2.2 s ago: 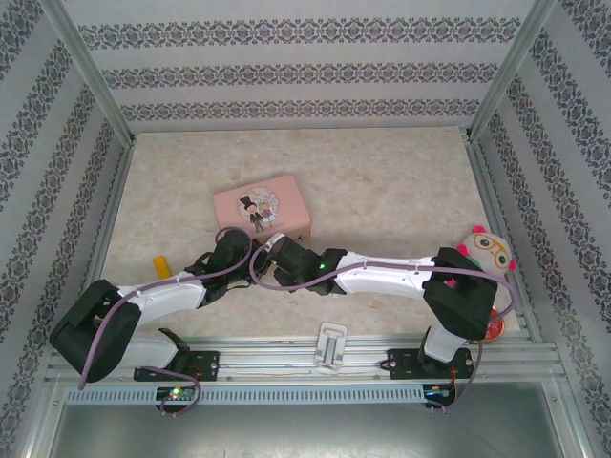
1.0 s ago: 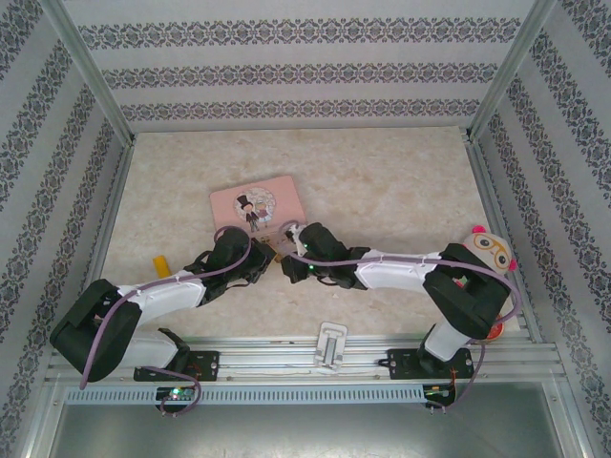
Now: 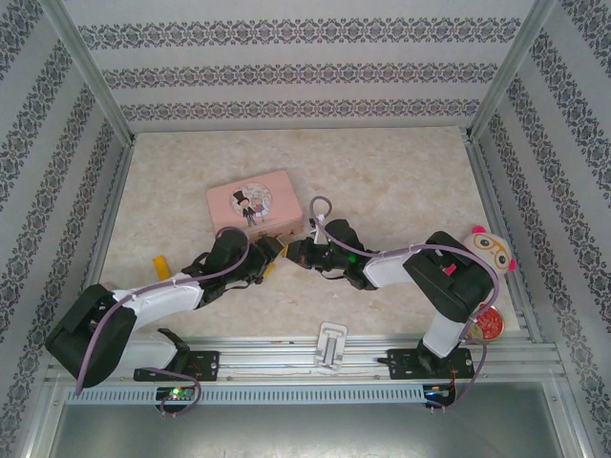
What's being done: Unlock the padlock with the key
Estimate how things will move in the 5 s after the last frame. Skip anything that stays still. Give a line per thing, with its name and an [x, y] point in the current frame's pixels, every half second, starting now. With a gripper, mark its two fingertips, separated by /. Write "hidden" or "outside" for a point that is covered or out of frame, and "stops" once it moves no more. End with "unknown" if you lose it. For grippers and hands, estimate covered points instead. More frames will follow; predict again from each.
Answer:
brass padlock: [283, 248] [281, 247] [280, 244] [280, 242] [279, 242] [271, 239] [269, 238] [270, 237] [274, 237] [282, 242] [284, 242]
robot's left gripper: [273, 264]/[283, 248] [258, 251]/[277, 231] [253, 250]/[274, 232] [250, 249]/[271, 230] [246, 247]/[268, 229] [219, 207]/[248, 193] [207, 194]/[238, 185] [210, 179]/[241, 175] [209, 186]/[240, 183] [202, 209]/[233, 202] [193, 205]/[226, 195]
robot's right gripper: [284, 252]/[284, 252] [284, 250]/[285, 250] [285, 249]/[286, 249] [290, 249]/[294, 251] [289, 247]/[297, 248] [283, 244]/[294, 241] [280, 249]/[291, 245] [278, 249]/[287, 245] [282, 247]/[283, 247] [291, 254]/[292, 254] [289, 256]/[290, 256]

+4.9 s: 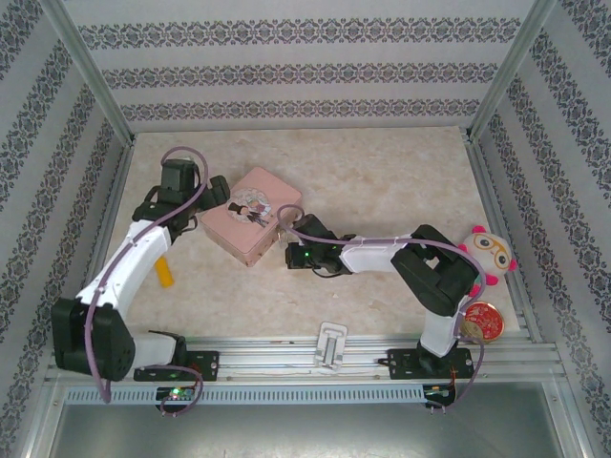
brass padlock: [284, 242] [284, 241] [286, 238] [284, 235] [284, 235] [283, 235] [284, 231] [285, 228] [286, 226] [288, 224] [313, 219]
robot's left gripper: [188, 198]/[221, 187] [201, 241]/[233, 232] [202, 248]/[230, 238] [203, 248]/[230, 239] [201, 246]/[230, 236] stops
robot's right gripper: [290, 256]/[291, 256] [287, 255]/[288, 256] [285, 253]/[286, 253] [282, 248]/[283, 248] [281, 247]/[282, 248] [279, 246]/[280, 246] [281, 238]/[282, 238] [281, 237]/[281, 237] [281, 235]/[282, 236] [282, 234]/[283, 235] [295, 229]/[296, 229]

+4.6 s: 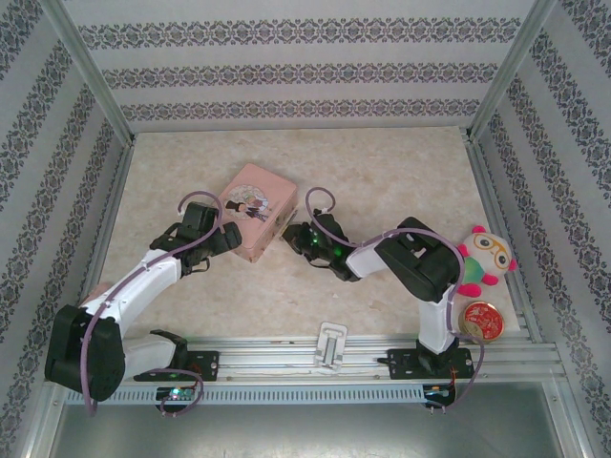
pink tin box: [254, 213] [254, 213] [254, 213] [254, 213] [254, 213] [254, 213] [254, 213] [254, 213] [254, 213] [254, 213] [268, 214]
brass padlock: [288, 224] [316, 218] [349, 220] [370, 229] [377, 234] [388, 236] [394, 235] [395, 235] [395, 235] hidden [395, 235]
small metal key: hidden hidden hidden [368, 244] [375, 246] [390, 249] [399, 247] [400, 247] hidden hidden [400, 247]
robot's left gripper: [201, 246]/[233, 235] [200, 243]/[232, 231] [200, 239]/[231, 227] [201, 240]/[231, 226] [200, 239]/[229, 225] [199, 239]/[229, 225] [200, 240]/[229, 225] [202, 239]/[230, 224] [202, 242]/[228, 224] [207, 241]/[230, 225] [222, 228]/[233, 221]
robot's right gripper: [284, 232]/[284, 233] [301, 227]/[301, 228] [354, 231]/[355, 232] [364, 239]/[365, 239] [373, 243]/[374, 243] [389, 247]/[394, 247] [395, 240]/[408, 240] [382, 221]/[395, 221] [308, 173]/[326, 173] [284, 175]/[298, 175] [298, 188]/[306, 189]

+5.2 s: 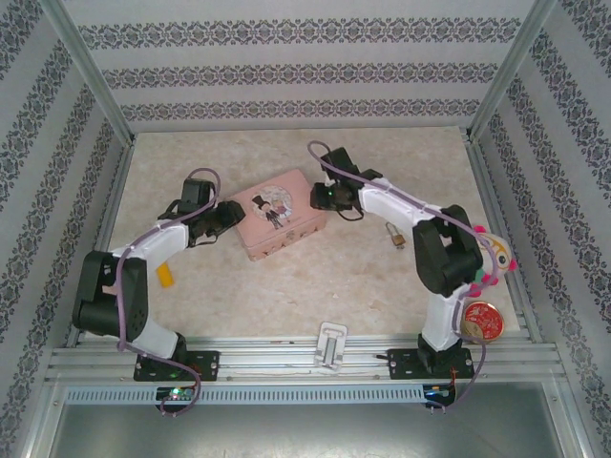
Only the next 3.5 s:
pink tin box: [278, 215] [303, 218] stops
robot's left gripper: [232, 221]/[242, 215] [257, 212]/[267, 206] [234, 199]/[257, 188] [163, 228]/[197, 216] [153, 234]/[188, 225] [164, 226]/[198, 221] [186, 210]/[217, 212] [189, 209]/[220, 213]
robot's right gripper: [315, 202]/[324, 203] [341, 220]/[350, 222] [355, 214]/[371, 218] [398, 225]/[433, 235] [412, 228]/[447, 237] [413, 219]/[448, 225] [409, 215]/[442, 219] [397, 206]/[429, 206]

